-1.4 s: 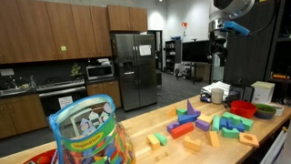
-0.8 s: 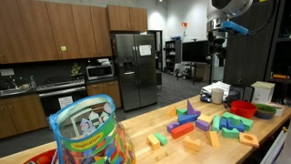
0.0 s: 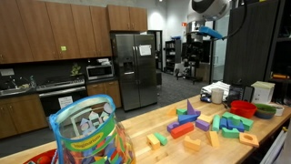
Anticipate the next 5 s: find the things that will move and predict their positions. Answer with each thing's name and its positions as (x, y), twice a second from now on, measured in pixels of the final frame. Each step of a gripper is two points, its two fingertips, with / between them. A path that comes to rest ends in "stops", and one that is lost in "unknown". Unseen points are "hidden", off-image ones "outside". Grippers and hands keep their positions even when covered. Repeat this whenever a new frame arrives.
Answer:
gripper: (196, 69)/(186, 68) (177, 81)/(168, 79) (174, 89)/(165, 87) (174, 89)/(168, 87) (178, 91)/(175, 88) (174, 90)/(168, 88) (174, 89)/(164, 87) (181, 87)/(171, 84) (187, 95)/(179, 93) (192, 94)/(183, 92) (189, 103)/(179, 101)

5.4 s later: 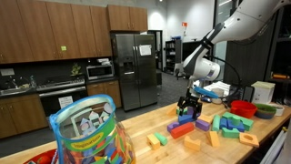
gripper: (193, 119)/(181, 116) (194, 108)/(183, 109) (196, 110)/(185, 113) (199, 114)/(188, 116) (197, 112)/(185, 114) (197, 113)/(186, 114) (198, 113)/(187, 115) (198, 113)/(187, 115) (198, 113)/(187, 114) (205, 113)/(194, 113) (209, 115)/(198, 116)

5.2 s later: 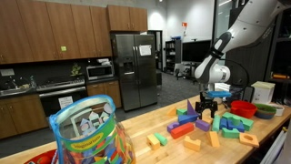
gripper: (212, 118)/(201, 119) (211, 119)/(200, 122) (209, 121)/(198, 124) (208, 122)/(198, 126) (204, 120)/(194, 124) (200, 116)/(189, 120) (199, 116)/(189, 119) (200, 115)/(189, 118) (200, 121)/(187, 122) (199, 121)/(187, 122) (198, 119)/(187, 122)

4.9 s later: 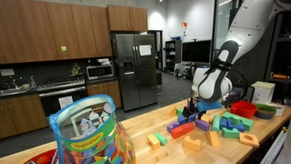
gripper: (198, 119)/(187, 122) (197, 119)/(185, 122) (197, 119)/(186, 122) (199, 116)/(187, 118) (203, 118)/(191, 119) (205, 117)/(193, 118) (205, 117)/(193, 118) (204, 117)/(194, 118) (204, 115)/(194, 117) stops

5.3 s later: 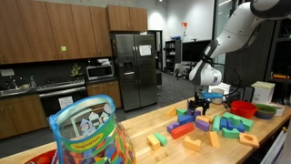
gripper: (203, 115)/(193, 116) (203, 115)/(193, 116) (203, 115)/(193, 116) (203, 116)/(193, 117) (204, 118)/(194, 119) (206, 120)/(197, 122) (204, 120)/(197, 121) (206, 120)/(197, 122) (206, 120)/(197, 122) (206, 120)/(197, 122) (202, 118)/(194, 121)

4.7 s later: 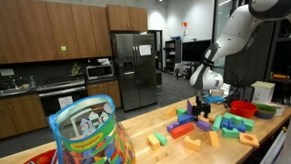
gripper: (205, 120)/(197, 122) (201, 117)/(192, 120) (201, 117)/(192, 120) (201, 117)/(193, 120) (201, 117)/(193, 120) (199, 114)/(191, 118) (201, 115)/(194, 119) (203, 118)/(195, 122) (202, 120)/(197, 123) stops

